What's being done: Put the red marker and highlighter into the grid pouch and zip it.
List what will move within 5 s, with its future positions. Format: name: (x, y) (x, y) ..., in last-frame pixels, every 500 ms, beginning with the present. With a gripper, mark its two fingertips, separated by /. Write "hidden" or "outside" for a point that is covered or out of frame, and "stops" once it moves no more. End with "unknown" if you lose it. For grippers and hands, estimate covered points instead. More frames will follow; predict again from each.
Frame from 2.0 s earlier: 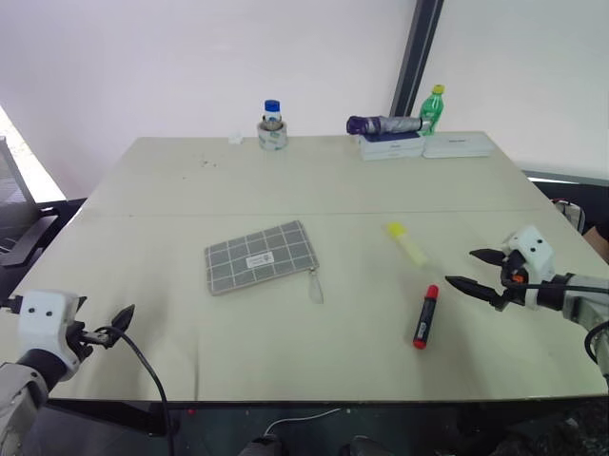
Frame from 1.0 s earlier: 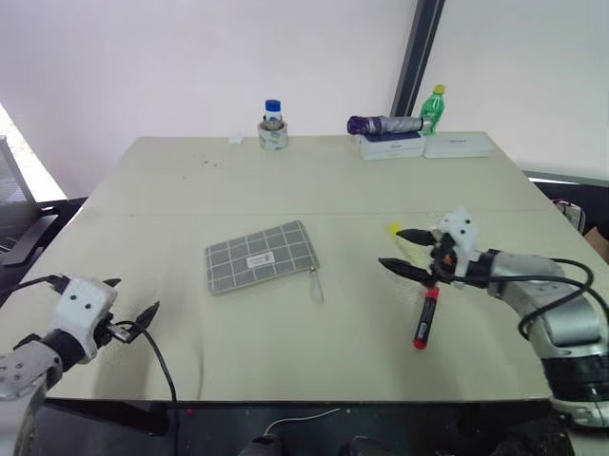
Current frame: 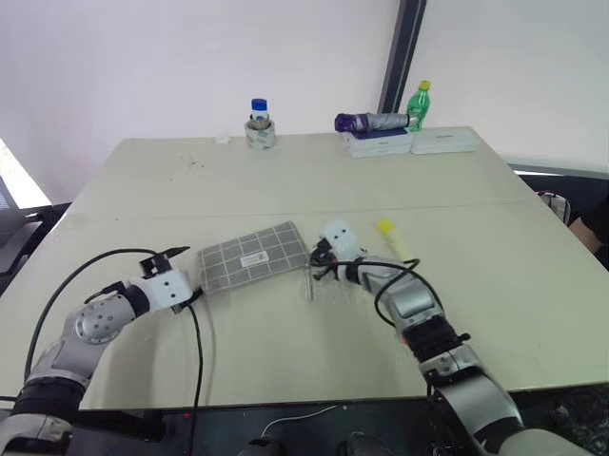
grey grid pouch: (254, 257) (240, 260) (245, 260) (250, 254) (274, 239) (278, 227) (286, 230) (288, 231) (289, 227) (290, 223) (291, 219)
left gripper: (190, 247)/(210, 284) (202, 251)/(214, 291) (209, 257)/(221, 291) (223, 270)/(225, 276) (242, 257)/(246, 262) (243, 250)/(248, 253) (250, 252)/(255, 256) (253, 254)/(258, 257) (255, 250)/(260, 253) (258, 246)/(263, 249) (260, 242)/(265, 245)
right gripper: (315, 247)/(310, 255) (307, 250)/(303, 256) (308, 249)/(304, 256) (311, 246)/(306, 253) (347, 227)/(340, 235) (345, 223)/(326, 235) (331, 221)/(315, 231) (317, 225)/(313, 229) (331, 228)/(323, 238) (345, 231)/(333, 247) (381, 228)/(364, 247)

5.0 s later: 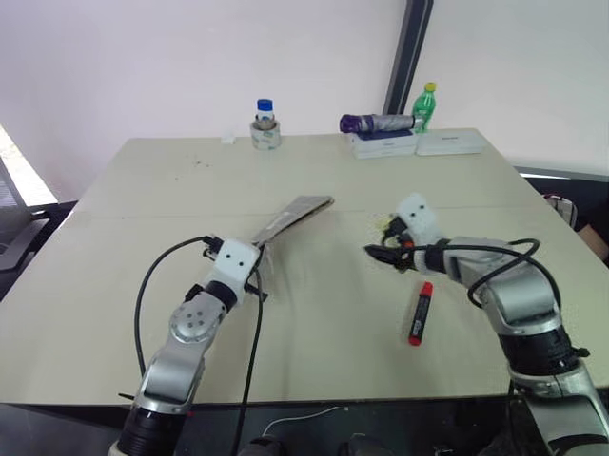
grey grid pouch: (291, 219) (295, 221) (299, 222) (304, 224) (309, 227) (317, 247) (319, 247) (319, 242) (318, 238) (317, 234) (321, 233)
yellow highlighter: (401, 240) (387, 238) (373, 236) (356, 237) (352, 241) (350, 259) hidden hidden hidden hidden hidden
red and black marker: (421, 314) (421, 314) (421, 314) (422, 315) (424, 316) (424, 316) (424, 316) (425, 317) (430, 318) (434, 319) (418, 289)
left gripper: (260, 242)/(265, 245) (265, 244)/(270, 246) (269, 245)/(275, 248) (274, 246)/(280, 250) (280, 249)/(285, 252) (294, 257)/(298, 263) (298, 262)/(303, 267) (293, 258)/(298, 262) (290, 253)/(295, 257) (287, 248)/(292, 252) (288, 247)/(293, 251)
right gripper: (381, 228)/(364, 247) (381, 232)/(366, 248) (382, 235)/(368, 250) (378, 241)/(365, 254) (374, 245)/(363, 258) (365, 254)/(362, 272) (359, 247)/(354, 272) (366, 242)/(355, 275) (391, 266)/(383, 291) (415, 291)/(411, 306) (410, 280)/(408, 288)

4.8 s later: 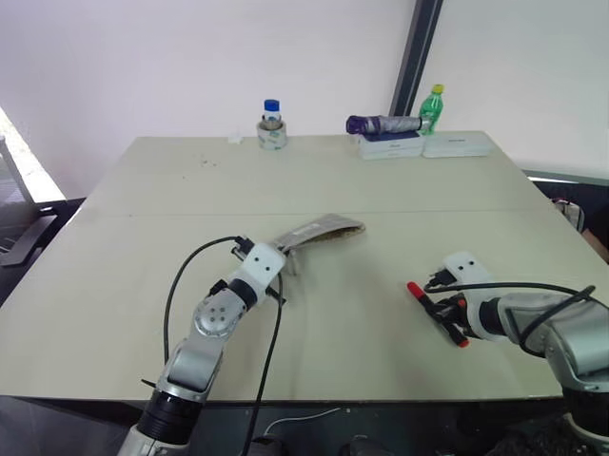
grey grid pouch: (317, 232) (326, 235) (330, 240) (338, 247) (344, 253) (344, 245) (347, 240) (351, 235) (350, 225) stops
red and black marker: (438, 314) (389, 252) (384, 253) hidden hidden (350, 249) hidden hidden hidden hidden hidden
left gripper: (285, 246)/(290, 250) (291, 248)/(296, 252) (296, 251)/(301, 255) (313, 262)/(317, 267) (317, 265)/(322, 271) (310, 256)/(315, 261) (306, 250)/(311, 254) (305, 245)/(310, 249) (310, 239)/(314, 243) stops
right gripper: (428, 302)/(427, 312) (383, 246)/(379, 252) (369, 247)/(367, 252) (349, 253)/(347, 258) (340, 246)/(331, 265) (340, 227)/(336, 261) (352, 206)/(347, 249) (360, 197)/(350, 244) (343, 228)/(322, 260) (331, 240)/(305, 263) (319, 242)/(316, 247)

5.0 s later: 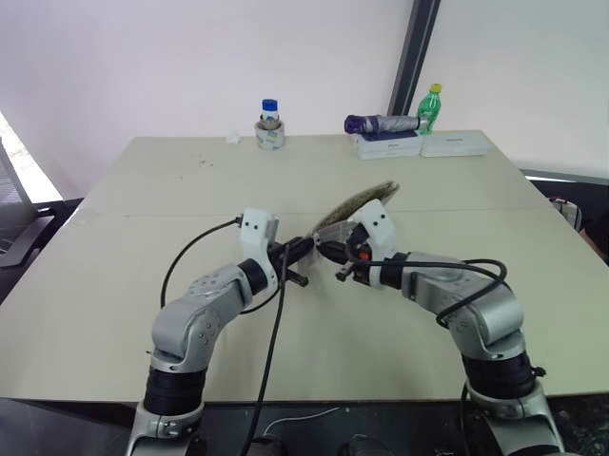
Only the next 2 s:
grey grid pouch: (349, 221) (338, 235) (318, 223) (298, 211) (293, 216)
left gripper: (311, 237)/(315, 240) (300, 239)/(304, 243) (280, 231)/(284, 235) (260, 223)/(265, 226) (254, 228)/(259, 232)
right gripper: (319, 242)/(316, 247) (358, 216)/(354, 219) (367, 219)/(359, 227) (376, 222)/(365, 235) (382, 230)/(368, 246)

